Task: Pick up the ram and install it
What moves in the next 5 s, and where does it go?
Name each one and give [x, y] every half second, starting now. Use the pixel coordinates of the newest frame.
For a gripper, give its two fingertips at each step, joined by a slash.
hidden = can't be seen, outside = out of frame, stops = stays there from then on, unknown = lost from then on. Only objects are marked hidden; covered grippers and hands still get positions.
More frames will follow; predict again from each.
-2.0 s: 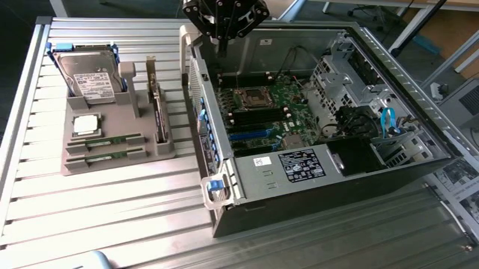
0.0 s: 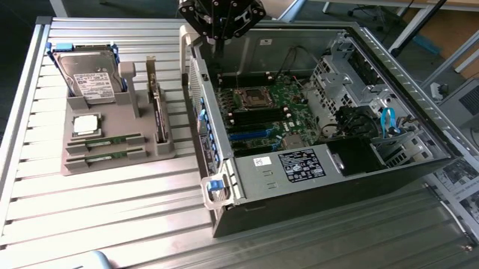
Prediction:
gripper: [217, 54]/[217, 54] [217, 54]/[216, 54] [216, 54]/[216, 54] [215, 54]/[215, 54] [214, 54]/[214, 54] [212, 54]/[212, 54] [211, 54]/[211, 54] [210, 54]/[210, 54] stops

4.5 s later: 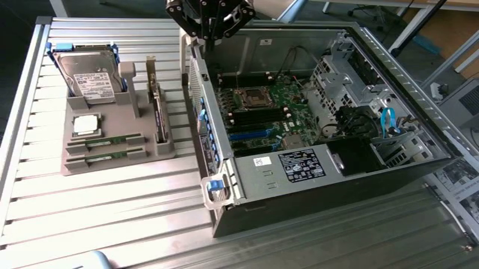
gripper: [208, 54]/[208, 54] [207, 54]/[207, 54] [206, 54]/[206, 54] [206, 55]/[205, 55] [204, 55]/[204, 55] [203, 55]/[203, 55] [202, 55]/[202, 55] [201, 55]/[201, 55] stops

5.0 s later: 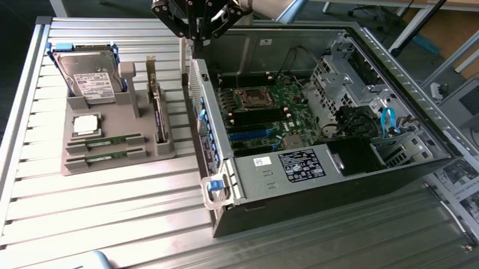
gripper: [197, 55]/[197, 55] [196, 55]/[196, 55] [194, 55]/[194, 55] [193, 55]/[193, 55] [192, 55]/[192, 55] [188, 55]/[188, 55] [185, 55]/[185, 55] [181, 56]/[181, 56] [178, 56]/[178, 56] [176, 56]/[176, 56] [173, 56]/[173, 56]

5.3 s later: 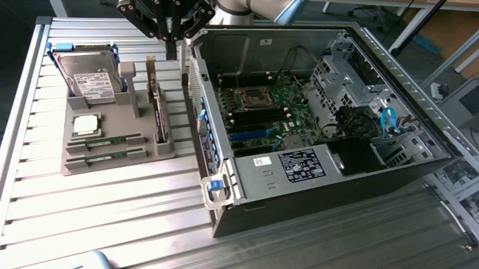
gripper: [172, 56]/[172, 56] [170, 56]/[170, 56] [168, 56]/[168, 56] [166, 56]/[166, 56] [165, 56]/[165, 56] [163, 56]/[163, 56] [161, 56]/[161, 56] [160, 56]/[160, 56] [157, 56]/[157, 56] [155, 56]/[155, 56] [153, 56]/[153, 56]

